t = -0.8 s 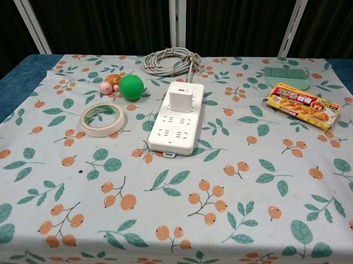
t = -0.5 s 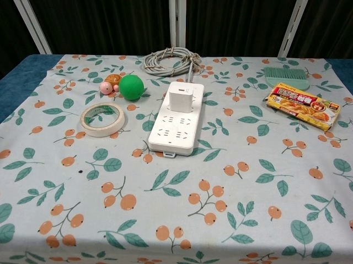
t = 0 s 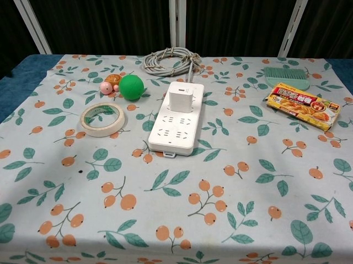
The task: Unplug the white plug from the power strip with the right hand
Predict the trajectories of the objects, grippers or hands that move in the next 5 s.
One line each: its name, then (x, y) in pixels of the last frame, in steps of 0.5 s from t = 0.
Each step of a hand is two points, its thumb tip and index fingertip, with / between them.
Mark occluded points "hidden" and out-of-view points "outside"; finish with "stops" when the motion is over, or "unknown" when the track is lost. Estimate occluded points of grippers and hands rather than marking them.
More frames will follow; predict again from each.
white plug: (181, 100) (181, 100) (181, 100) (181, 100) (180, 100) (182, 99) (185, 98) (189, 97) (189, 87) (234, 84) (247, 120)
left robot hand: outside (121, 156)/(156, 122) (136, 168)/(170, 137) (144, 171)/(176, 141) (147, 172)/(178, 141) (147, 172)/(177, 140) (148, 172)/(178, 140) (153, 171)/(181, 137) (153, 172)/(183, 137) (123, 131)/(146, 91) (55, 89)/(66, 48)
right robot hand: outside (226, 86)/(188, 38) (201, 99)/(166, 60) (189, 108)/(159, 82) (184, 109)/(166, 97) (183, 109)/(169, 99) (187, 108)/(172, 98) (191, 107)/(176, 96) (190, 96)/(175, 86) (233, 90)/(220, 80) (265, 123)/(237, 82)

